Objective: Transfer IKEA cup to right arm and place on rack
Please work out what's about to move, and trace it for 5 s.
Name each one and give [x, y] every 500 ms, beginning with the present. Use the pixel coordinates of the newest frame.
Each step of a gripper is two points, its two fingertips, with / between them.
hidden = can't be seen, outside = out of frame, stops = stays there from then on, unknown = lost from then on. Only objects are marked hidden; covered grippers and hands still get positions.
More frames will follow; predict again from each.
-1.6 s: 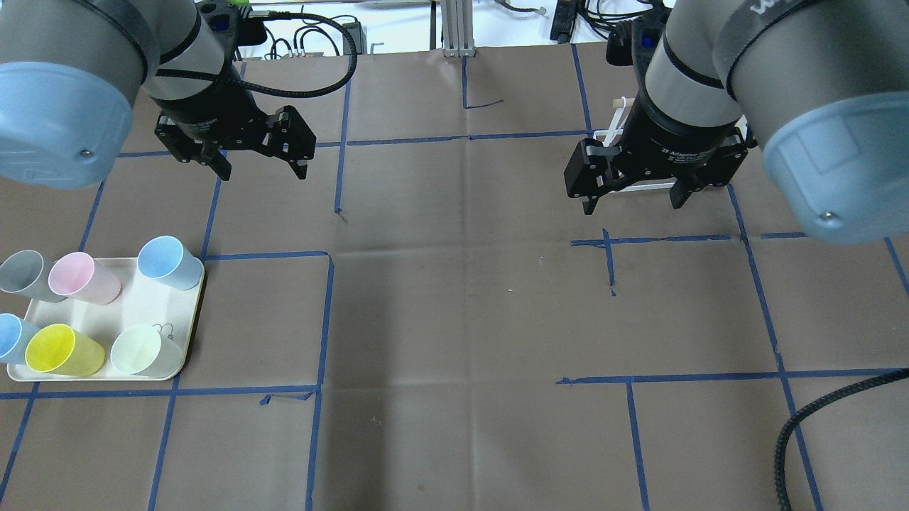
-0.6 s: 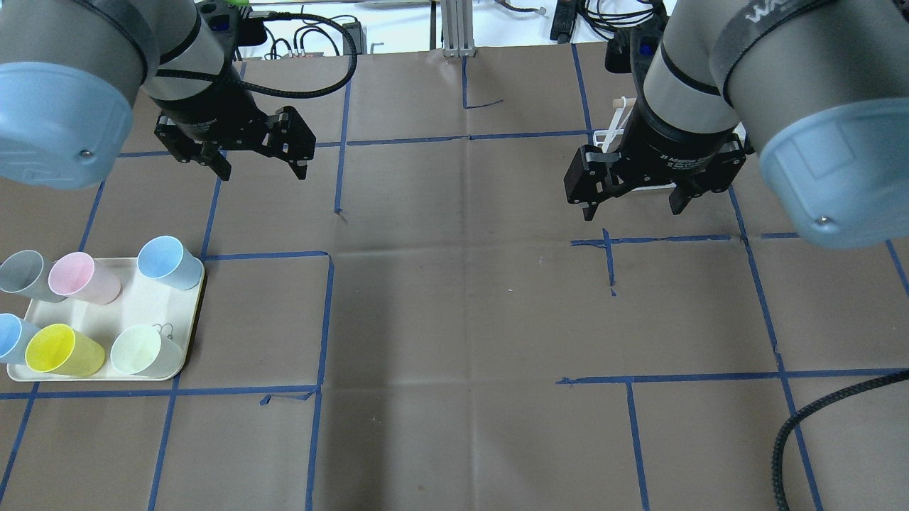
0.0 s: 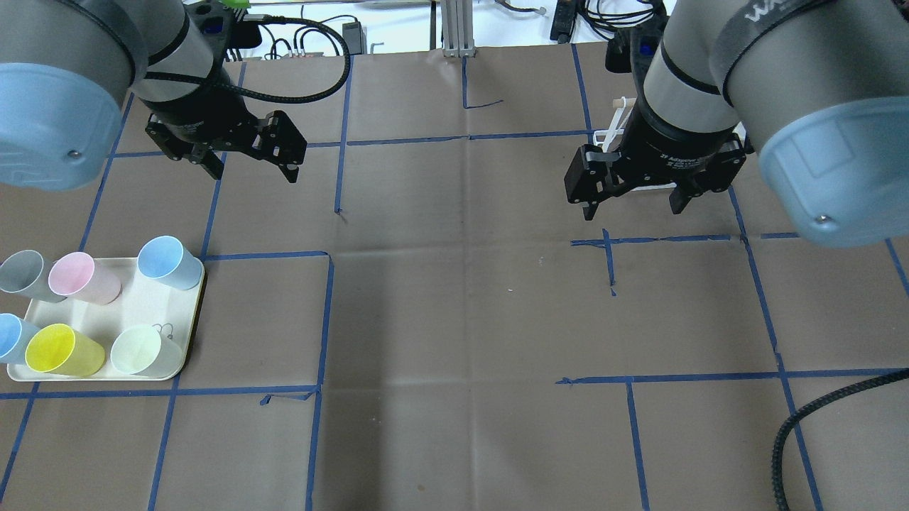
light blue cup: [170, 263] [170, 263] [170, 263] [170, 263] [170, 263] [170, 263] [169, 265] [168, 265] [146, 257] [113, 231] [131, 186]
robot's left gripper: [222, 174]/[291, 176] [123, 182]/[187, 185] [76, 215]/[137, 214] [112, 239]/[168, 238] [141, 243]/[192, 242] [158, 260]/[207, 258] [161, 263]/[205, 262] [180, 262]/[185, 262] [164, 251]/[165, 251] [111, 219]/[113, 219] [146, 174]/[147, 174]
robot's right gripper: [589, 213]/[669, 208] [589, 215]/[669, 210] [589, 215]/[668, 210] [589, 214]/[668, 209] [589, 215]/[667, 210] [588, 214]/[667, 209] [588, 214]/[667, 209] [588, 214]/[667, 209] [585, 208]/[663, 204] [559, 172]/[631, 174] [503, 127]/[561, 161]

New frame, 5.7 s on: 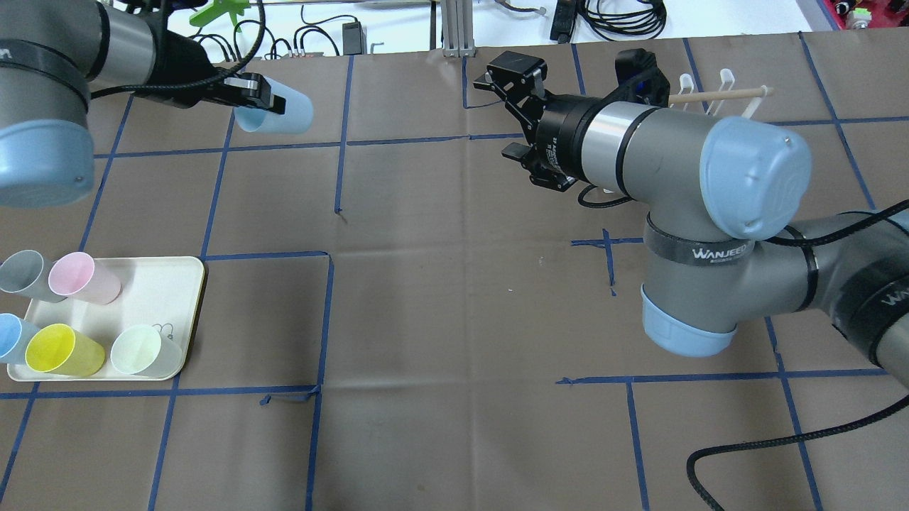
light blue cup: [274, 108] [338, 103] [372, 116] [409, 115] [422, 114] stops
robot's left gripper: [283, 107]/[284, 107] [347, 110]/[348, 110] [383, 138]/[383, 139] [416, 130]/[417, 131] [433, 130]/[434, 131] stops
robot's right gripper: [481, 84]/[506, 147] [481, 80]/[488, 145] [486, 85]/[491, 147] [481, 94]/[487, 155] [475, 89]/[481, 150] [458, 84]/[465, 144] [445, 85]/[453, 144] [433, 89]/[443, 147] [433, 88]/[443, 148] [432, 82]/[441, 142] [430, 88]/[437, 135]

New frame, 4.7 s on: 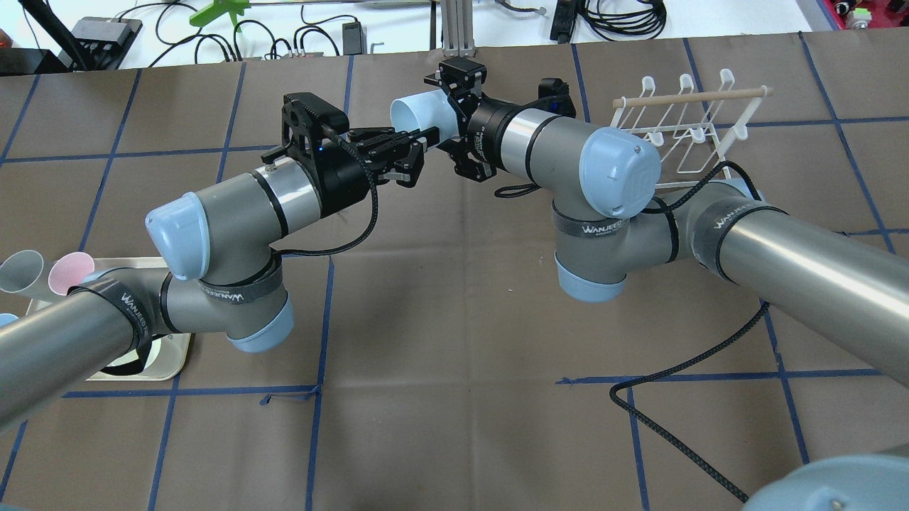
light blue cup: [429, 116] [427, 118] [427, 115] [442, 107] [507, 73] [573, 38] [627, 17] [664, 12] [665, 29] [661, 41] [655, 56]
robot's left gripper: [437, 131]/[438, 132] [437, 132]/[438, 132] [423, 124]/[448, 137] [396, 117]/[439, 138] [333, 107]/[377, 117] [292, 99]/[337, 92] [265, 122]/[323, 112] [213, 167]/[284, 164] [201, 184]/[274, 183] [193, 198]/[265, 197] [112, 276]/[181, 272]
robot's right gripper: [431, 81]/[440, 141] [429, 89]/[435, 133] [428, 88]/[435, 132] [440, 77]/[446, 121] [492, 34]/[505, 74] outside/[593, 17] outside outside/[685, 1] [641, 24]/[680, 24] [637, 37]/[676, 38] [635, 49]/[672, 50]

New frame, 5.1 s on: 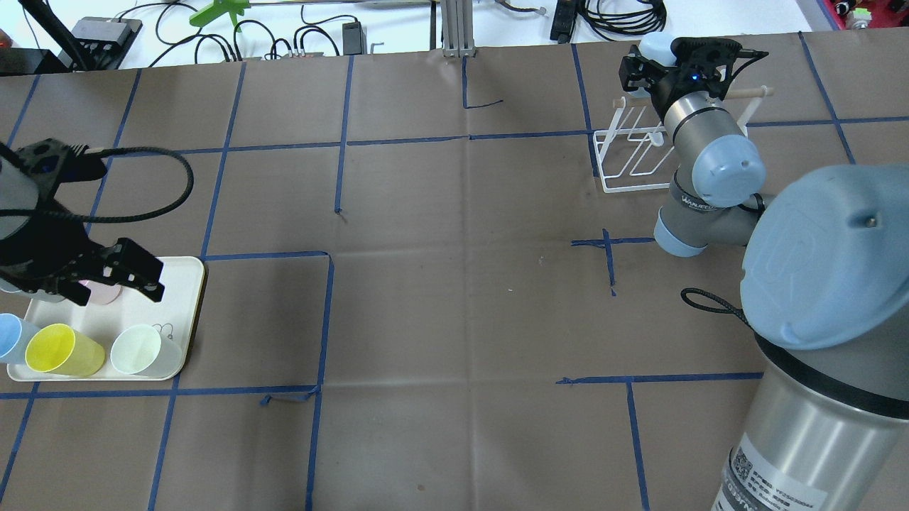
light blue cup: [653, 60] [643, 90] [641, 101] [641, 101] [641, 101] [641, 101] [641, 101] [641, 101] hidden hidden hidden
pale greenish-white cup: [146, 352] [146, 352] [146, 352] [146, 352] [146, 352] [146, 352] [144, 354] [130, 352] [84, 307] [79, 235] [92, 153]
robot's left gripper: [91, 299]/[160, 295] [56, 336]/[124, 332] [66, 327]/[130, 323] [99, 336]/[158, 333] [125, 347]/[180, 344] [134, 360]/[188, 358] [133, 363]/[180, 362] [152, 357]/[155, 357] [107, 310]/[109, 310] [43, 236]/[45, 236] [107, 152]/[109, 152]
robot's right gripper: [635, 50]/[672, 51] [630, 53]/[680, 55] [637, 31]/[691, 33] outside outside outside outside/[565, 42] outside/[535, 57] [502, 12]/[515, 72] [502, 30]/[515, 87] [502, 30]/[515, 87]

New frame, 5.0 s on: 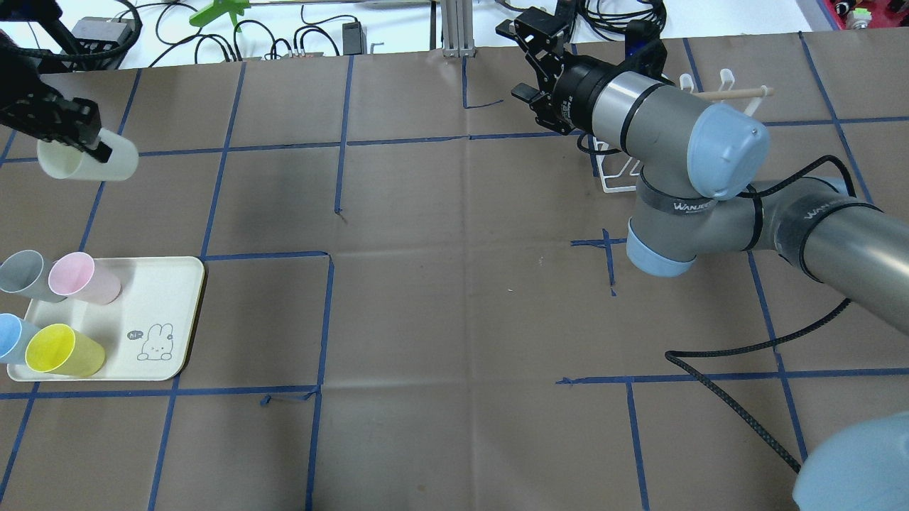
pale greenish-white cup: [88, 156] [194, 91] [289, 61] [360, 92] [384, 118] [407, 137] [418, 144] stops
robot's left gripper: [103, 155]/[105, 155] [209, 77]/[211, 77] [301, 75]/[303, 75] [374, 118]/[376, 119] [398, 142]/[400, 143] [423, 160]/[425, 161] [432, 166]/[433, 167] stops
robot's right gripper: [502, 29]/[515, 87] [507, 31]/[520, 89] [512, 29]/[518, 90] [512, 30]/[517, 91] [510, 32]/[515, 93] [481, 61]/[490, 120] [458, 92]/[469, 150] [453, 114]/[465, 169] [465, 120]/[474, 176] [463, 116]/[466, 174] [450, 112]/[454, 171]

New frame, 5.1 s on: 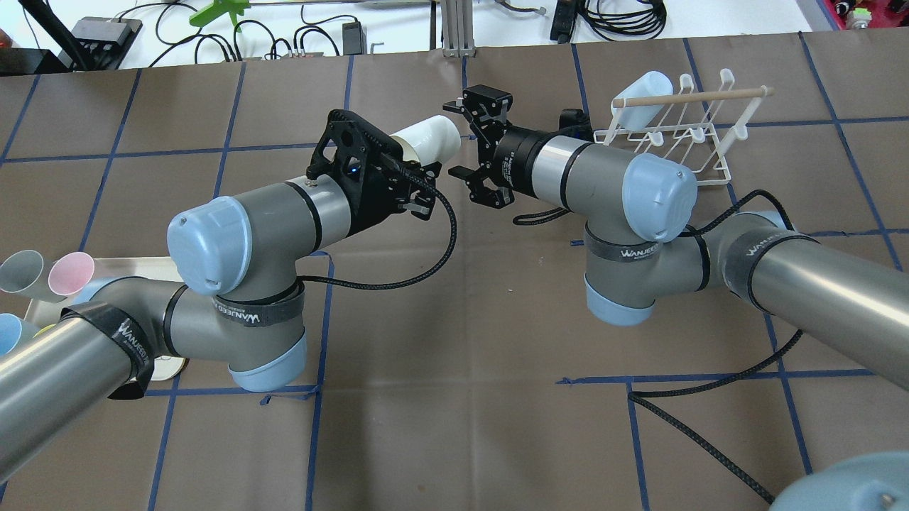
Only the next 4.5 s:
pale greenish-white cup: [423, 145] [424, 146] [425, 146] [425, 146] [425, 148] [424, 149] [422, 148] [421, 146] [452, 103] [528, 57]
robot's left gripper: [437, 166]/[438, 167] [437, 166]/[438, 167] [437, 168]/[438, 169] [437, 167]/[438, 168] [437, 166]/[438, 167] [437, 165]/[438, 166] [428, 158]/[446, 170] [395, 143]/[444, 176] [322, 154]/[376, 179] [249, 168]/[309, 182]
robot's right gripper: [449, 109]/[452, 168] [442, 111]/[447, 170] [434, 118]/[440, 176] [430, 116]/[437, 174] [426, 119]/[432, 176] [422, 124]/[427, 168] [421, 121]/[426, 165] [421, 118]/[427, 163] [453, 72]/[457, 117] [529, 18]/[539, 58]

